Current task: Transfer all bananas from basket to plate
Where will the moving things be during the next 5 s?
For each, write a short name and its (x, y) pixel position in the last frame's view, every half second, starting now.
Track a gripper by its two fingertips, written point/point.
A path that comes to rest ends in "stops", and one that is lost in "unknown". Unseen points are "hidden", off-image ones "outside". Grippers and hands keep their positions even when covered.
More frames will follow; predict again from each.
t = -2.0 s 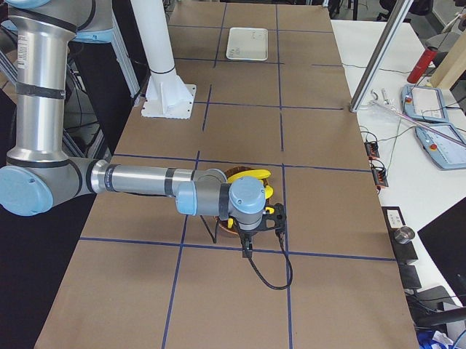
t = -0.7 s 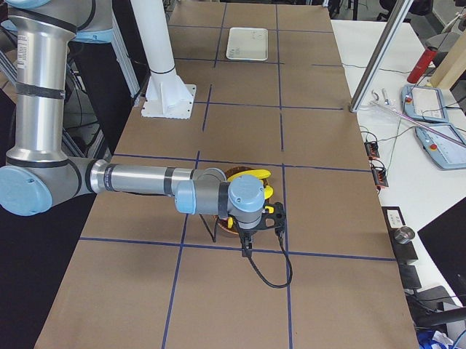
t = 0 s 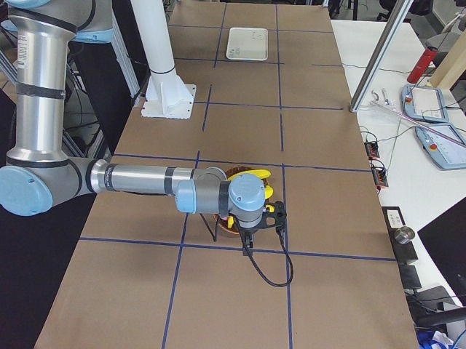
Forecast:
robot's right gripper: (247, 221)/(248, 248) (253, 215)/(255, 241) (255, 205)/(259, 230) (257, 191)/(261, 215) (262, 180)/(263, 201) (259, 180)/(261, 199) (255, 183)/(258, 200) (253, 184)/(256, 200) (253, 187)/(255, 198) stops

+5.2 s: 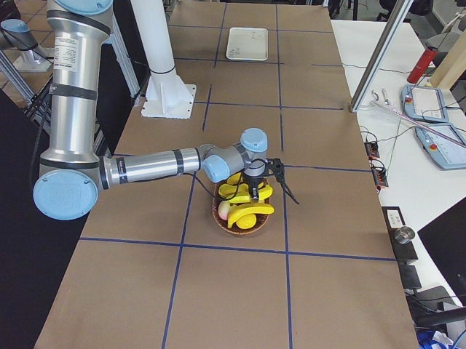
yellow banana: (250, 196) (250, 196) (256, 187) (261, 177) (265, 159) (265, 127) (265, 95) (262, 77) (257, 73) (256, 70) (255, 68)
robot's left gripper: outside outside outside outside outside outside (279, 5)/(282, 5) (283, 21)/(286, 21) (278, 34)/(285, 30) (264, 42)/(273, 36) (255, 54)/(265, 48)
robot's right gripper: (251, 190)/(253, 202) (250, 191)/(252, 202) (251, 191)/(252, 199) (255, 183)/(256, 192) (268, 154)/(270, 163) (278, 111)/(280, 119) (270, 85)/(271, 92) (261, 73)/(261, 80) (256, 70)/(256, 76) (255, 67)/(255, 74) (254, 65)/(255, 72)

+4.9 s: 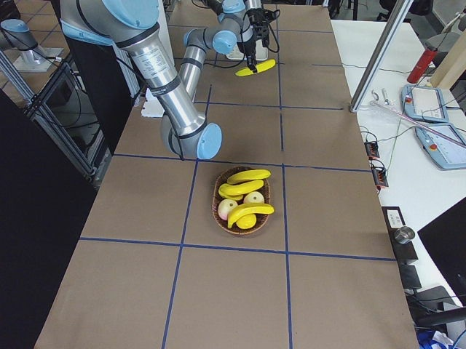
yellow banana: (256, 68) (253, 67) (251, 65) (250, 65) (248, 64) (247, 63) (247, 63) (246, 63) (247, 63) (250, 53) (251, 44)
robot's left gripper: (256, 53)/(266, 46) (254, 57)/(264, 50) (255, 58)/(265, 52) (258, 61)/(269, 55) (259, 62)/(269, 56) (258, 62)/(269, 57) (259, 64)/(265, 61) (259, 64)/(264, 62) (261, 65)/(265, 63) (266, 58)/(270, 58) (265, 41)/(269, 41)
robot's right gripper: (255, 66)/(255, 72) (252, 64)/(253, 70) (250, 62)/(250, 68) (248, 61)/(248, 67) (246, 60)/(247, 66) (246, 60)/(247, 66) (246, 60)/(247, 66) (244, 55)/(245, 68) (240, 50)/(242, 65) (242, 51)/(243, 66) (248, 59)/(248, 74)

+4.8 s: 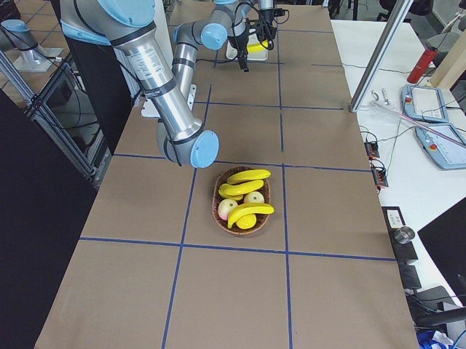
yellow banana: (252, 47) (250, 39) (248, 31) (247, 24) (247, 26) (248, 27) (248, 29) (248, 31) stops
robot's left gripper: (266, 48)/(270, 48) (260, 33)/(264, 34) (257, 24)/(260, 26) (258, 23)/(260, 25) (258, 24)/(261, 26) (259, 26)/(261, 28) (256, 30)/(259, 33) (255, 30)/(258, 33) (255, 27)/(260, 32) (258, 22)/(262, 26) (262, 15)/(265, 18)
robot's right gripper: (246, 55)/(246, 71) (249, 64)/(249, 80) (250, 67)/(249, 83) (250, 68)/(249, 83) (250, 69)/(249, 84) (250, 69)/(249, 84) (251, 72)/(251, 87) (252, 75)/(252, 90) (254, 81)/(254, 96) (256, 100)/(259, 114) (254, 128)/(259, 144)

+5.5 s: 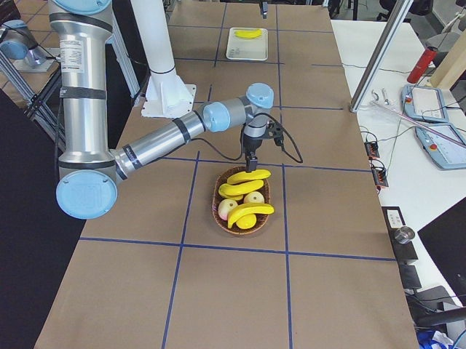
curved yellow banana: (241, 188) (241, 188) (241, 188) (241, 188) (241, 188) (241, 188) (241, 188) (241, 187) (241, 186) (247, 174) (256, 155)
robot's right gripper: (245, 153)/(248, 171) (239, 172)/(243, 191) (237, 175)/(240, 195) (234, 178)/(237, 198) (233, 178)/(235, 198) (230, 180)/(233, 199) (230, 181)/(232, 200) (229, 186)/(231, 197) (230, 185)/(231, 194) (231, 184)/(232, 193) (236, 181)/(237, 190)

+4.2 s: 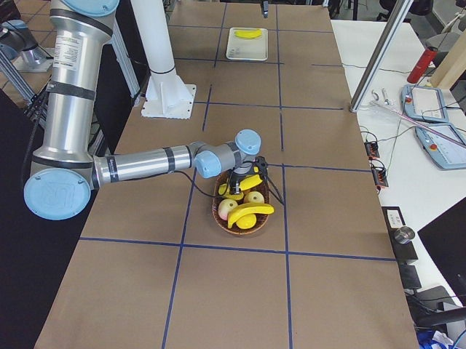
curved yellow banana: (241, 185) (251, 166) (261, 146) (271, 127) (270, 104) (269, 84) (266, 76) (264, 74) (262, 71) stops
robot's left gripper: (265, 13)/(267, 17) (265, 13)/(267, 17) (265, 12)/(267, 16) (269, 12)/(271, 15) (276, 16)/(281, 17) (275, 28)/(284, 26) (268, 46)/(278, 43) (264, 57)/(275, 53) (266, 63)/(277, 60) (264, 68)/(274, 64) (264, 70)/(271, 68)
robot's right gripper: (230, 184)/(231, 192) (232, 186)/(233, 195) (241, 170)/(243, 179) (257, 133)/(260, 141) (259, 97)/(260, 106) (255, 83)/(254, 91) (252, 76)/(252, 83) (248, 73)/(248, 80) (246, 71)/(246, 78) stops

